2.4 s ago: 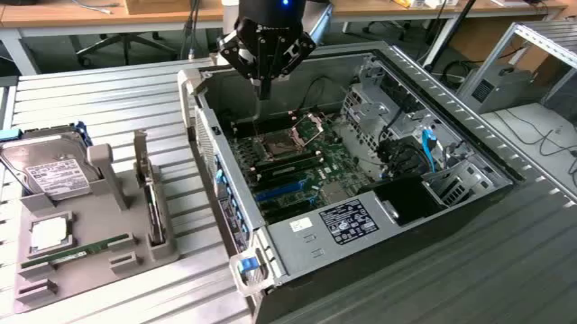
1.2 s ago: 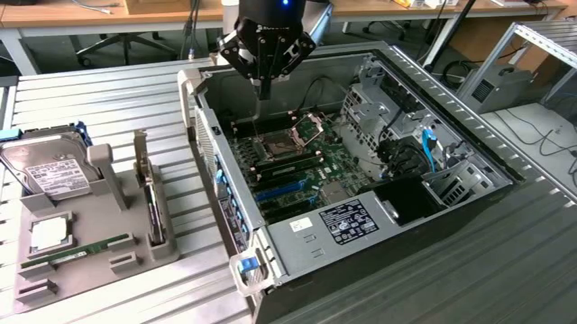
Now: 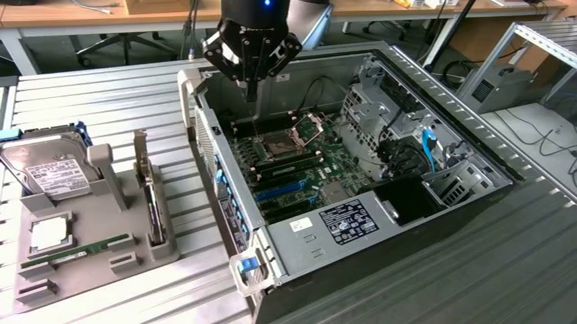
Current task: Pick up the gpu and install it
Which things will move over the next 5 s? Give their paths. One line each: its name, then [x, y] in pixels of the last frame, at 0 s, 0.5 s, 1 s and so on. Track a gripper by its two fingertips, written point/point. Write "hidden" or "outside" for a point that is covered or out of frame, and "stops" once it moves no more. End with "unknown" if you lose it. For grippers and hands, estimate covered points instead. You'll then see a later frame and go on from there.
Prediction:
gripper: [250, 95]/[250, 95] [246, 96]/[246, 96] [242, 97]/[242, 97] [239, 97]/[239, 97] [236, 98]/[236, 98] [232, 98]/[232, 98] [227, 99]/[227, 99] [221, 100]/[220, 100] [215, 101]/[215, 101] [210, 102]/[209, 102] [203, 103]/[203, 103]

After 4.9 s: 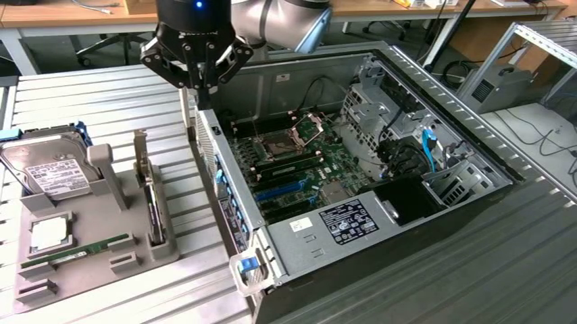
gripper: [205, 103]/[204, 103] [197, 104]/[196, 104] [190, 105]/[189, 105] [185, 106]/[184, 106] [180, 107]/[179, 107] [173, 108]/[172, 108] [165, 110]/[165, 110] [156, 111]/[156, 111] [146, 113]/[146, 113] [138, 114]/[137, 114] [131, 116]/[130, 116]

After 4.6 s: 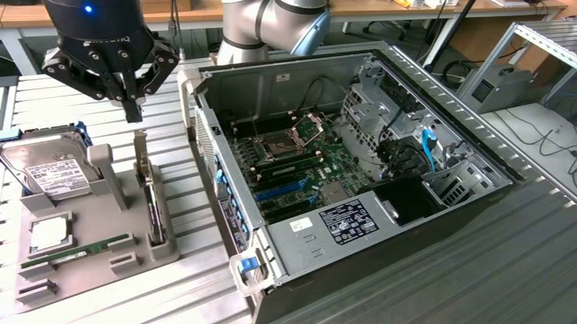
gripper: [137, 115]/[136, 115] [129, 116]/[129, 116] [124, 117]/[123, 117] [123, 117]/[122, 117] [121, 118]/[121, 118] [119, 118]/[119, 118] [118, 118]/[117, 118] [117, 118]/[116, 118] [114, 119]/[113, 119] [114, 119]/[113, 119] [115, 124]/[114, 124]

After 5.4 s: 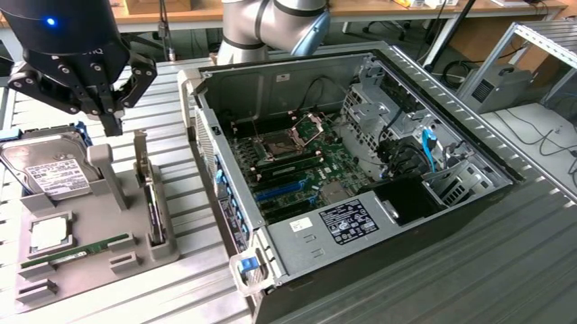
gripper: [115, 128]/[115, 129] [116, 132]/[115, 132] [117, 137]/[116, 137] [117, 141]/[117, 141] [117, 141]/[117, 141] [117, 141]/[117, 141] [118, 141]/[116, 142] [128, 139]/[105, 143] [137, 137]/[95, 143] [137, 138]/[96, 145] [140, 144]/[99, 151]

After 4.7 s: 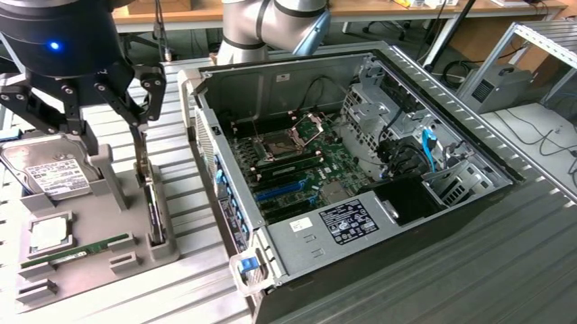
gripper: [138, 141]/[97, 147] [140, 146]/[100, 153] [142, 151]/[102, 158] [144, 156]/[105, 163] [145, 161]/[107, 168] [147, 165]/[110, 172] [148, 170]/[112, 177] [150, 176]/[115, 182] [151, 179]/[117, 186] [153, 183]/[119, 189] [154, 185]/[120, 192]

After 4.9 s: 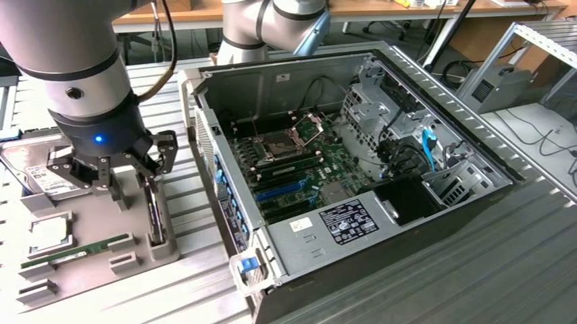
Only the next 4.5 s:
gripper: [154, 185]/[120, 192] [159, 184]/[125, 191] [162, 186]/[129, 192] [163, 190]/[131, 196] [164, 193]/[133, 200] [165, 196]/[134, 203] stops

